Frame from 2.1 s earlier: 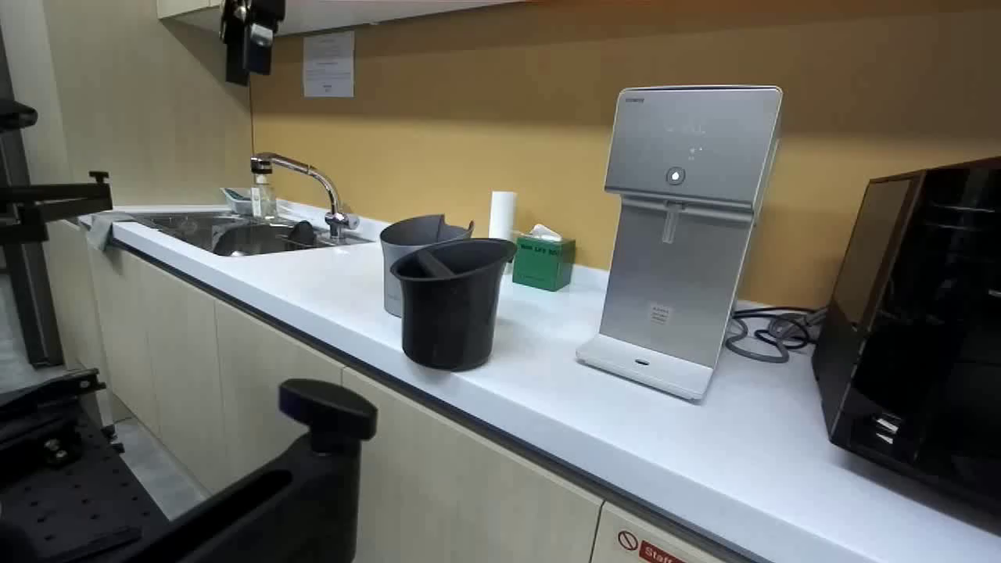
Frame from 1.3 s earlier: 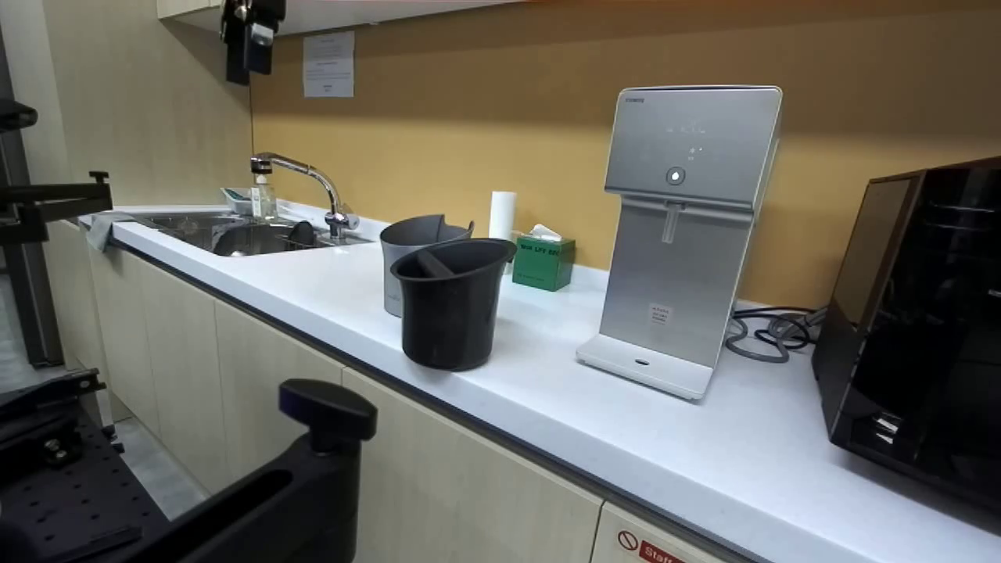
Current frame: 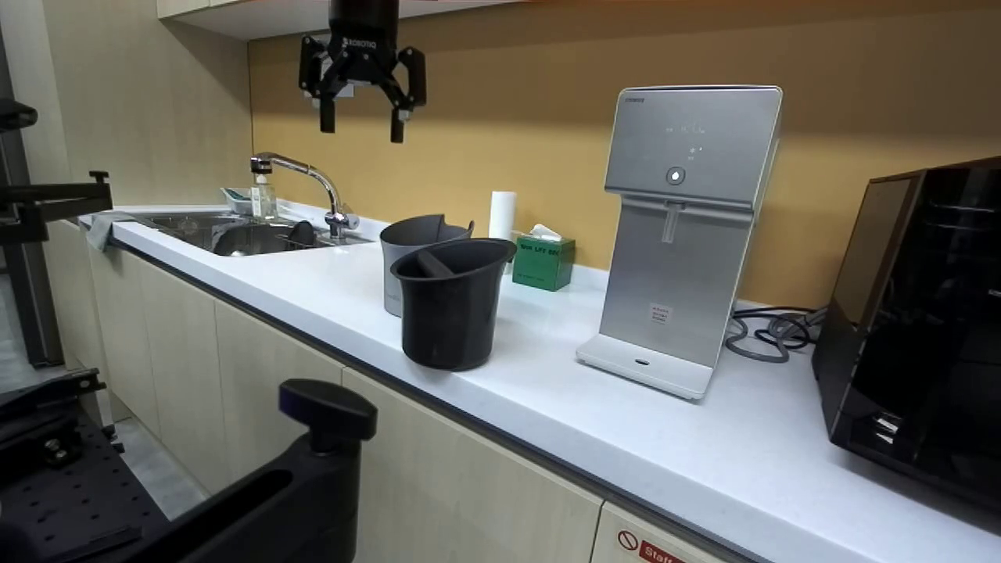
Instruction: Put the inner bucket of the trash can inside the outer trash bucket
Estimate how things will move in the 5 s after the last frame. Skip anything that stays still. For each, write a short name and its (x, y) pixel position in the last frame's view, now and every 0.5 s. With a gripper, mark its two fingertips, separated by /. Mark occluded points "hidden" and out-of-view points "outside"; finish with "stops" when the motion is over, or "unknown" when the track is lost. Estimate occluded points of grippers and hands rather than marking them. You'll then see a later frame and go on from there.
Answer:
black inner bucket: (450, 303) (450, 303) (450, 303) (450, 303) (450, 303) (450, 303) (450, 303) (445, 306) (442, 308) (442, 296) (441, 260)
robot gripper: (327, 131)/(397, 142) (353, 155)/(427, 157) (371, 188)/(442, 188) (401, 210)/(469, 204) (416, 237)/(483, 225) (416, 260)/(482, 249) (409, 272)/(476, 263) (403, 285)/(470, 277) (409, 296)/(450, 290) (419, 285)/(433, 283) (418, 246)/(431, 245)

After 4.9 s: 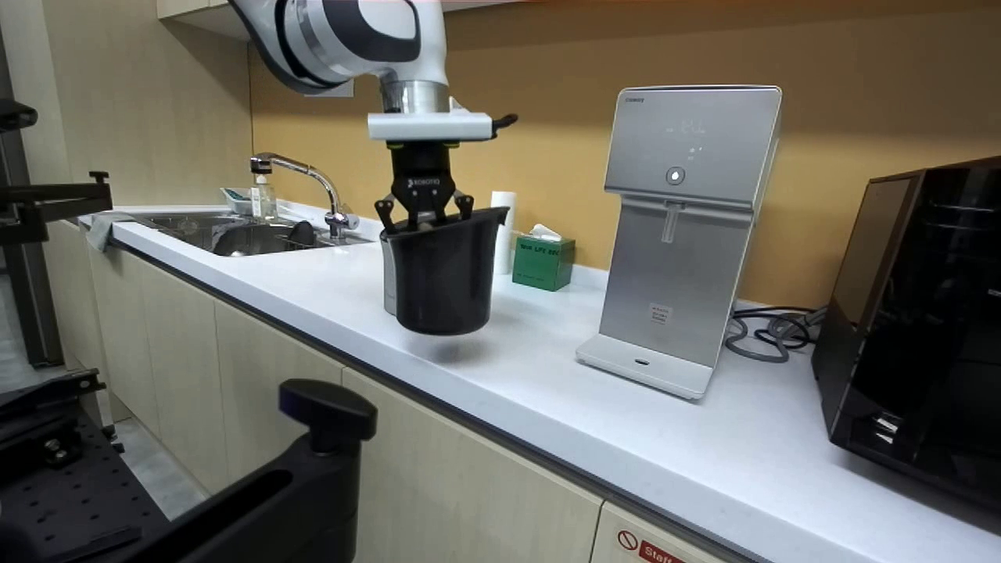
black inner bucket: (444, 272) (423, 188) (388, 163) (388, 180) (386, 188) (400, 188) (413, 189) (416, 197) (417, 206) (416, 215) (420, 230)
robot gripper: (421, 258)/(433, 257) (402, 174)/(414, 172) (372, 149)/(383, 149) (371, 165)/(382, 165) (372, 177)/(382, 178) (386, 179)/(396, 180) (400, 181)/(409, 181) (403, 189)/(412, 189) (403, 198)/(413, 198) (402, 210)/(411, 210) (404, 226)/(414, 226)

